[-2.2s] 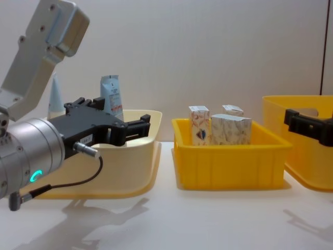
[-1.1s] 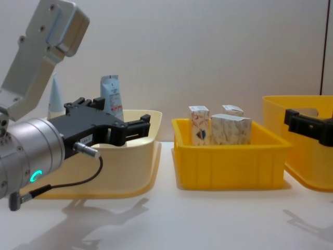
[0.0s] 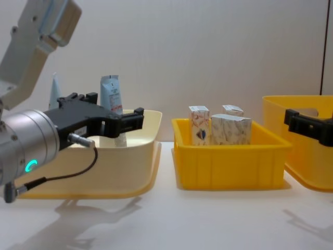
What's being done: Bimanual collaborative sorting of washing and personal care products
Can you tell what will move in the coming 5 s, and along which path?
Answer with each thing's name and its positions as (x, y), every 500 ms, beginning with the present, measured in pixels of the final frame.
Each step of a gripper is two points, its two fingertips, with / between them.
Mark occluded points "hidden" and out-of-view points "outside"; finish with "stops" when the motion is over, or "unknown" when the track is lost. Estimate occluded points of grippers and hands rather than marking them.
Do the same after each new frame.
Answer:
blue and white cleanser tube: (113, 124) (113, 124) (113, 124) (113, 124) (112, 124) (111, 124) (110, 96) (131, 70) (158, 45) (191, 52) (202, 55)
left gripper: (93, 98)/(139, 116) (78, 94)/(124, 106) (80, 99)/(122, 108) (90, 105)/(128, 112) (98, 107)/(126, 113) (103, 108)/(121, 112) (102, 79)/(121, 82) (122, 50)/(143, 52) (148, 22)/(170, 22) (187, 28)/(203, 26) (199, 30)/(214, 28)
right gripper: (288, 117)/(332, 108) (288, 117)/(332, 108) (288, 117)/(332, 108) (288, 117)/(332, 108) (288, 117)/(332, 108) (288, 117)/(332, 108) (288, 117)/(332, 108) (288, 117)/(332, 108) (288, 117)/(332, 108) (288, 117)/(332, 108) (287, 108)/(332, 103)

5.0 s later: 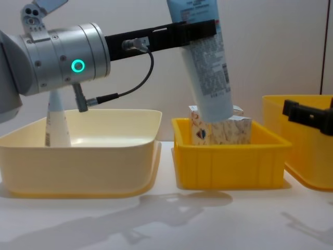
blue and white cleanser tube: (202, 55) (204, 56) (206, 57) (207, 57) (207, 57) (206, 57) (206, 56) (219, 56) (259, 45) (300, 33) (332, 23)
left gripper: (199, 30)/(214, 28) (201, 31)/(216, 28) (203, 31)/(219, 29) (203, 31)/(219, 29) (203, 31)/(219, 29) (203, 31)/(219, 29) (203, 31)/(220, 29) (191, 31)/(229, 26) (190, 30)/(230, 26) (189, 30)/(232, 26) (187, 30)/(233, 26)
right gripper: (287, 108)/(332, 103) (265, 103)/(310, 96) (244, 99)/(287, 89) (224, 99)/(267, 87) (205, 99)/(247, 87) (191, 100)/(230, 86) (191, 98)/(226, 86) (203, 99)/(238, 88) (247, 84)/(272, 75) (290, 69)/(306, 62) (326, 59)/(332, 54)

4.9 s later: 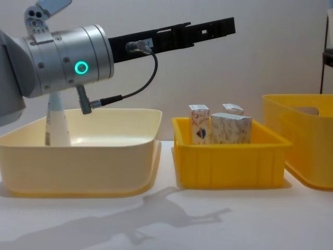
blue and white cleanser tube: (332, 23) hidden hidden (332, 49) (332, 62) (332, 82) (332, 104) (332, 121) stops
left gripper: (187, 30)/(233, 26) (187, 30)/(233, 26) (187, 30)/(233, 26) (187, 30)/(233, 26) (187, 30)/(233, 26) (187, 30)/(233, 26) (187, 30)/(233, 26) (187, 31)/(232, 27) (185, 37)/(229, 33) (164, 70)/(204, 74) (134, 91)/(177, 104)
right gripper: (325, 57)/(332, 52) (329, 68)/(332, 63) (332, 79)/(332, 73) (330, 94)/(332, 87) (322, 105)/(332, 97) (319, 99)/(332, 93) (317, 90)/(332, 86) (315, 80)/(332, 78) (313, 65)/(332, 64) (305, 85)/(332, 81) (292, 108)/(332, 102)

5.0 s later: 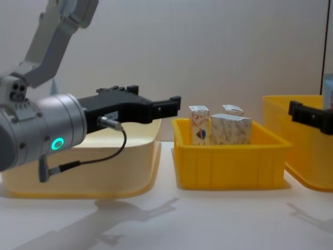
left gripper: (134, 91)/(177, 104) (107, 102)/(152, 120) (100, 103)/(146, 123) stops
right gripper: (292, 108)/(332, 102) (288, 117)/(332, 108) (288, 117)/(332, 108) (284, 116)/(331, 107) (277, 110)/(324, 102) (278, 107)/(322, 100) (267, 109)/(307, 100) (254, 109)/(292, 100) (244, 108)/(281, 99) (235, 111)/(271, 102) (228, 116)/(262, 108)

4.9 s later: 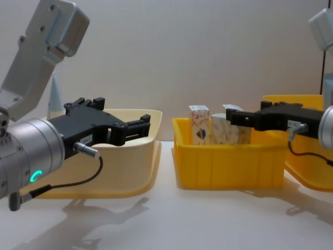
white patterned soap box: (231, 143) (231, 143) (231, 143) (234, 142) (237, 131) (248, 91) (272, 46) (297, 39) (322, 41) (329, 51) (324, 67)
right gripper: (229, 115)/(264, 107) (225, 122)/(257, 114) (221, 128)/(249, 121) (226, 127)/(240, 123) (231, 115)/(245, 112) (247, 75)/(259, 73) (275, 28)/(286, 29) (300, 20)/(307, 21) (324, 21)/(325, 22) (330, 32)/(332, 32) (326, 48)/(332, 48)

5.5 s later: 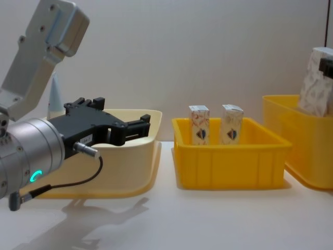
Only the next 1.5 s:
white patterned soap box: (320, 83) (323, 133) hidden hidden
right gripper: (322, 65)/(332, 64) (322, 76)/(332, 73) (316, 80)/(332, 77) (321, 64)/(332, 63)

